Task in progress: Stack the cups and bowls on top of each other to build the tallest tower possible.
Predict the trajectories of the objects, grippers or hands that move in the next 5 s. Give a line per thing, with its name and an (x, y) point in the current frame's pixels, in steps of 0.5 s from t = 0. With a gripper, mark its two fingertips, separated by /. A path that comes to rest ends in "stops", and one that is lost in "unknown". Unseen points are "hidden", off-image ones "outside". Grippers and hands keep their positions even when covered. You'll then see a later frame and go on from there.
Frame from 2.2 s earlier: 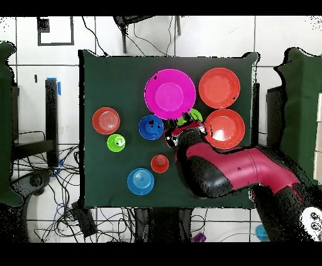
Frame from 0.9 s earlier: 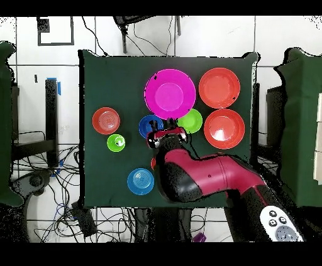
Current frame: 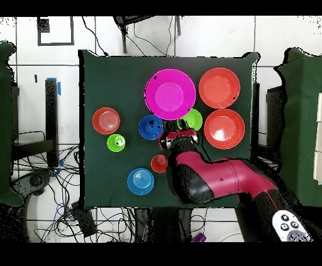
gripper: (170, 122)/(181, 120) (190, 118)/(202, 117) (202, 116)/(213, 115) (196, 112)/(206, 110) (190, 112)/(200, 110) (189, 109)/(198, 106) (200, 101)/(210, 98) (218, 83)/(230, 80) (216, 79)/(227, 77) (212, 81)/(223, 78) (211, 82)/(222, 80)

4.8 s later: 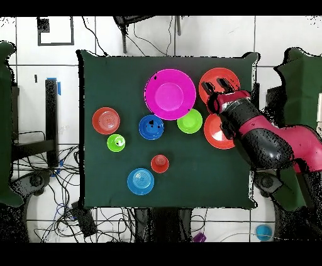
gripper: (211, 83)/(222, 80) (212, 85)/(223, 82) (212, 86)/(223, 83) (208, 87)/(218, 84) (203, 83)/(213, 81) (195, 70)/(205, 66) (197, 61)/(208, 57) (204, 57)/(215, 54) (204, 64)/(215, 58) (198, 86)/(210, 79) (201, 105)/(214, 99)

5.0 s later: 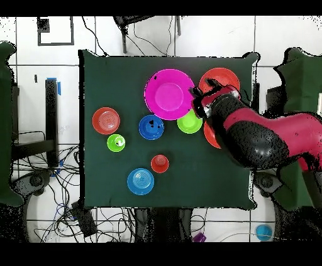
gripper: (198, 88)/(210, 81) (202, 106)/(215, 100) (207, 111)/(220, 106) (209, 125)/(221, 121) (206, 136)/(216, 133) (209, 140)/(219, 138) (217, 136)/(227, 134) (224, 129)/(234, 127) (220, 126)/(229, 123) (214, 123)/(223, 120) (209, 118)/(218, 114)

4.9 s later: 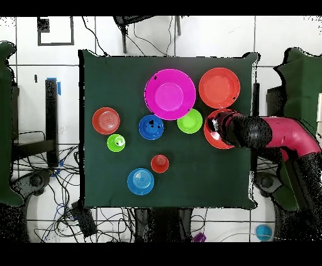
gripper: (209, 118)/(218, 114) (206, 110)/(215, 106) (204, 105)/(213, 102) (205, 104)/(214, 102) (207, 108)/(216, 105) (209, 112)/(218, 110) (204, 107)/(213, 105) (198, 93)/(207, 91) (202, 84)/(212, 83) (214, 90)/(224, 88) (220, 104)/(231, 102)

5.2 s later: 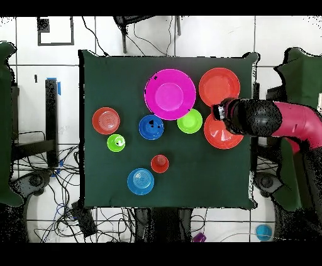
gripper: (217, 107)/(227, 105) (207, 114)/(217, 110) (200, 127)/(210, 124) (202, 147)/(212, 144) (207, 153)/(216, 150) (206, 152)/(215, 149) (207, 144)/(217, 141) (209, 142)/(219, 139) (210, 148)/(219, 145) (211, 149)/(220, 147) (212, 141)/(221, 139)

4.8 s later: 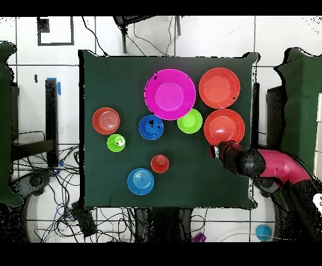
gripper: (212, 145)/(220, 143) (212, 136)/(220, 134) (208, 134)/(217, 132) (208, 134)/(217, 132) (208, 134)/(217, 133) (206, 140)/(214, 137) (206, 143)/(215, 140) (202, 144)/(211, 141) (196, 144)/(204, 140) (193, 142)/(202, 138) (193, 141)/(201, 137)

